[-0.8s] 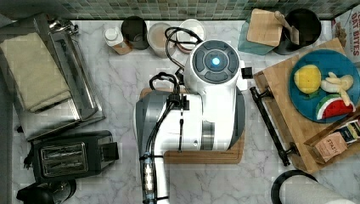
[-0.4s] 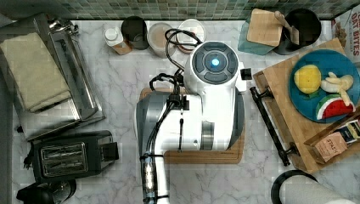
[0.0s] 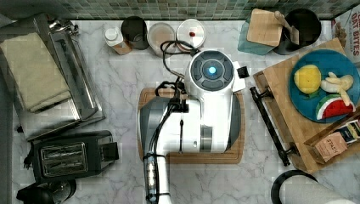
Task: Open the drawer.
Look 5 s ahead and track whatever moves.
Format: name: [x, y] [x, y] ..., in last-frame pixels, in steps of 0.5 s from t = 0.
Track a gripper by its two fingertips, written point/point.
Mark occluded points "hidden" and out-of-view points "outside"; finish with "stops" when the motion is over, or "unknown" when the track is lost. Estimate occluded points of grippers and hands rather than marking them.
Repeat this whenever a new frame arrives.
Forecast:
gripper: [215, 103]/[190, 89] [225, 118]/[198, 120] [258, 115]/[231, 119] [281, 120]/[255, 127] [285, 107]/[261, 118] [285, 112]/[262, 123] [286, 114]/[262, 122] [275, 120]/[251, 126] [276, 123]/[252, 128] [275, 126]/[252, 131] [275, 126]/[254, 134]

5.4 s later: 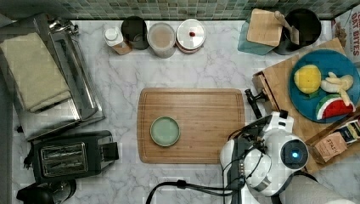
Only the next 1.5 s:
wooden drawer with black handle: [308, 111] [283, 121] [261, 130] [258, 132]
gripper: [269, 127]/[249, 137] [243, 135]/[222, 143] [220, 142]/[199, 148] [217, 143]/[195, 147]

